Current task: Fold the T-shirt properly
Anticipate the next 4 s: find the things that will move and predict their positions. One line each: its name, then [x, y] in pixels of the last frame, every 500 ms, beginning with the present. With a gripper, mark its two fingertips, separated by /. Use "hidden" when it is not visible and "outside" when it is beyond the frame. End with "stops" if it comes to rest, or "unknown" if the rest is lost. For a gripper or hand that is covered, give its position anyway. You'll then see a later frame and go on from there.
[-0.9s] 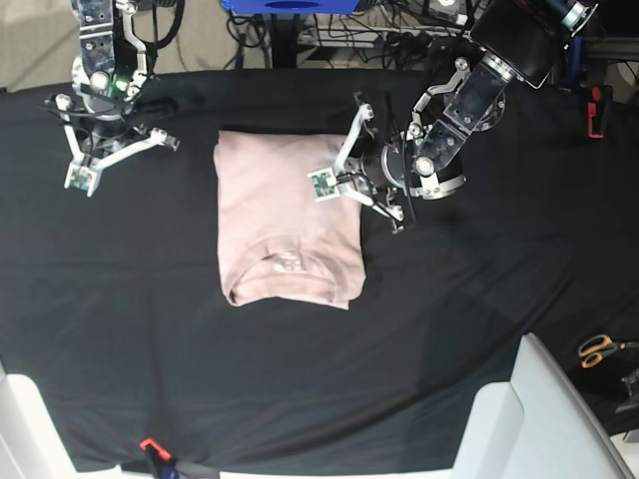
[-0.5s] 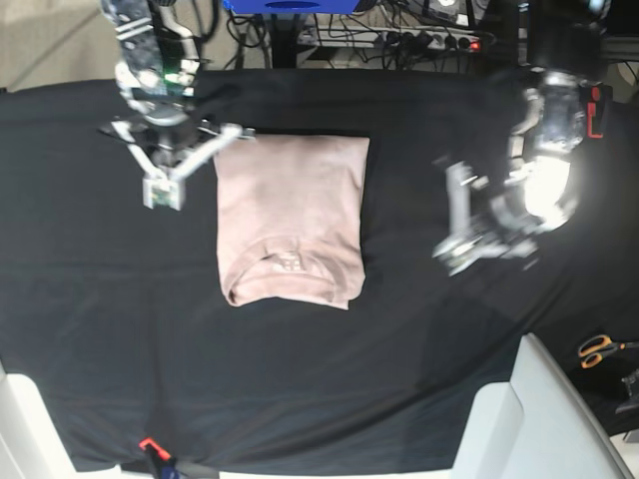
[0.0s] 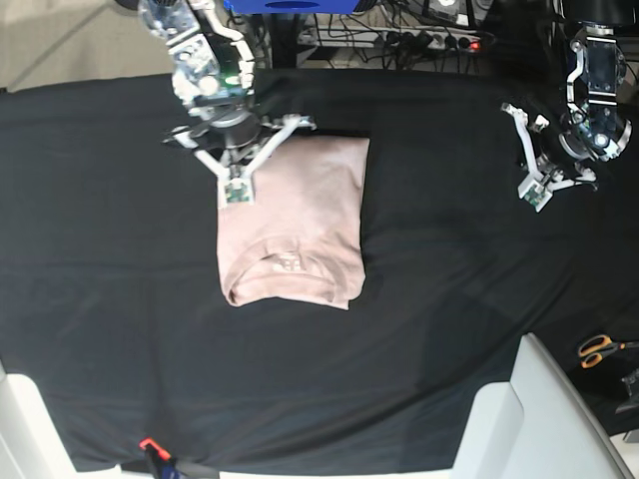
robot's left gripper: [521, 165]/[521, 165] [511, 166]/[511, 166] [507, 165]/[506, 165] [505, 164]/[505, 164] [505, 164]/[505, 164] [501, 153]/[501, 153] [469, 11]/[469, 11] outside outside
robot's right gripper: [252, 172]/[250, 172] [251, 191]/[249, 191] [334, 261]/[332, 262] [318, 280]/[316, 281] [285, 297]/[283, 298] [221, 278]/[219, 278] [142, 64]/[140, 64] outside outside

